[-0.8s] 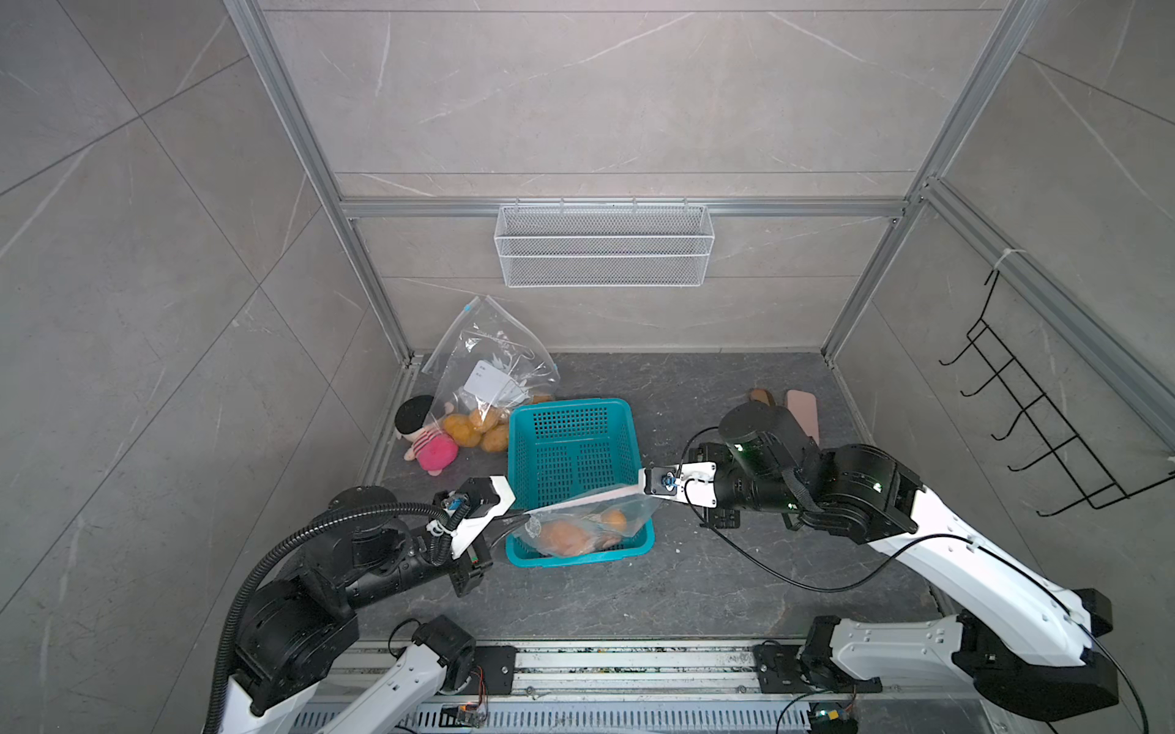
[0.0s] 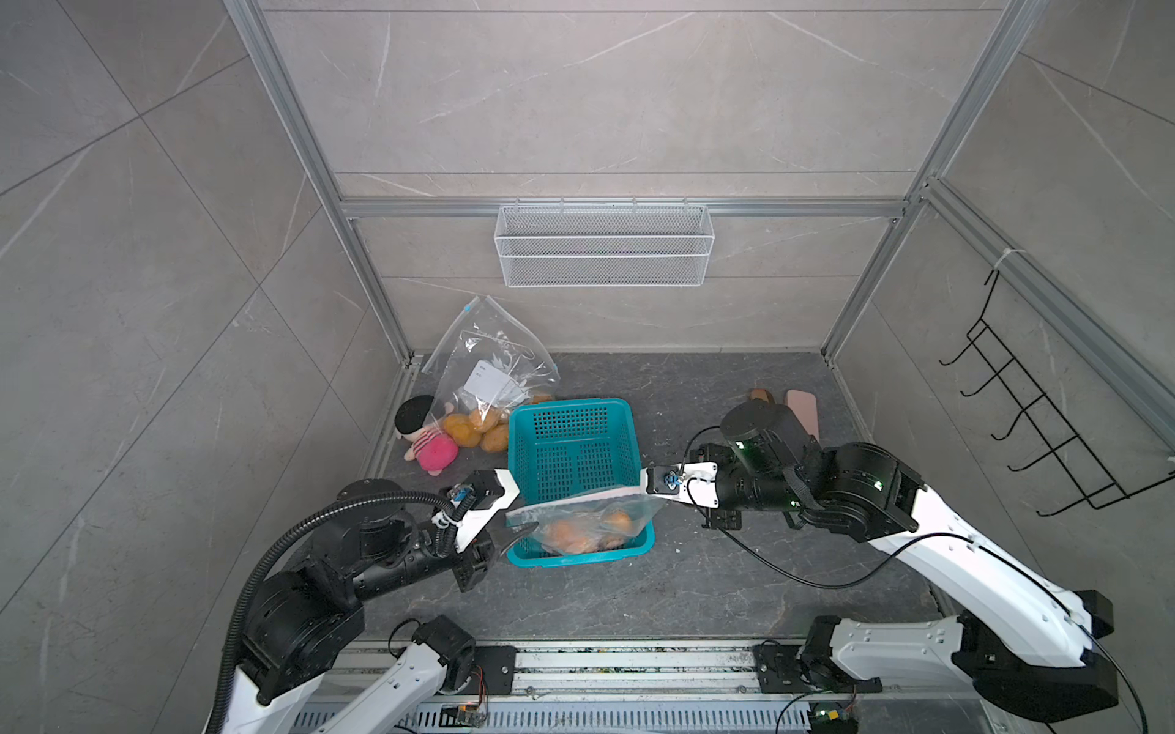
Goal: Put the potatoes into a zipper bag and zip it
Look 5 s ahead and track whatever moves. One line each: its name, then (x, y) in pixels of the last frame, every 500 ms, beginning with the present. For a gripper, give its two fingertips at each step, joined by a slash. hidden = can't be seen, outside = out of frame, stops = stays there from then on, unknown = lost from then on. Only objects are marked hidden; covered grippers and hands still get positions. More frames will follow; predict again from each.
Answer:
dotted zipper bag with potatoes: (584, 521) (585, 521) (587, 519) (586, 517) (584, 511) (579, 494) (555, 472) (482, 442) (479, 459) (476, 442) (474, 417)
robot's left gripper: (525, 502)/(536, 524) (535, 484)/(558, 531) (533, 494)/(545, 514) (536, 494)/(536, 495) (536, 483)/(536, 483) (541, 450)/(541, 450) (510, 420)/(511, 420) (418, 393)/(419, 394) (445, 412)/(446, 413) (440, 383)/(441, 384) (447, 345)/(447, 345)
robot's right gripper: (664, 491)/(664, 485) (664, 493)/(664, 487) (666, 493)/(665, 487) (665, 493)/(665, 487) (663, 494)/(663, 488) (661, 471)/(662, 465) (647, 461)/(656, 421) (662, 465)/(676, 426) (662, 482)/(675, 445) (661, 494)/(672, 457) (660, 499)/(671, 462)

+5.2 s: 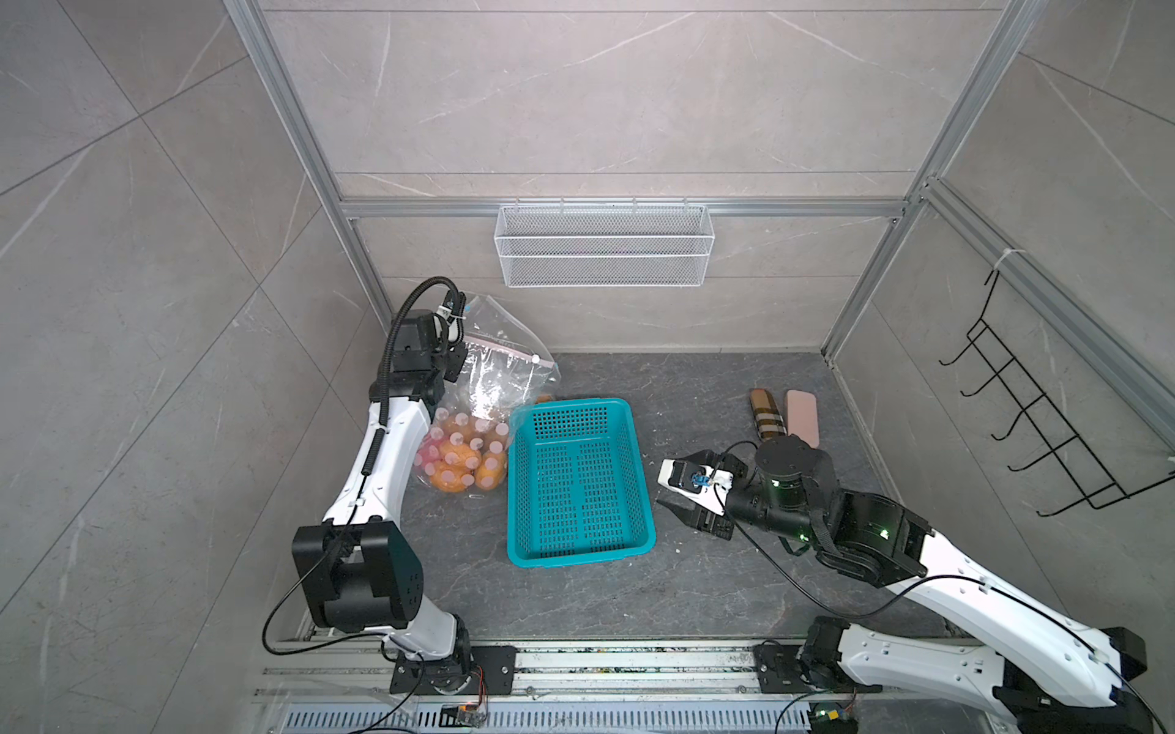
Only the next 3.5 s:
robot's left gripper: (433, 333)/(454, 342) (333, 328)/(397, 328) (389, 452)/(440, 435) (407, 520)/(449, 493) (413, 495)/(458, 479) (450, 469)/(494, 467) (444, 457)/(488, 454) (444, 457)/(488, 454)
robot's right gripper: (658, 499)/(669, 462) (653, 494)/(666, 457) (664, 451)/(693, 428) (736, 463)/(772, 460) (765, 457)/(799, 462) (753, 449)/(785, 452) (745, 448)/(782, 449) (741, 448)/(785, 449)

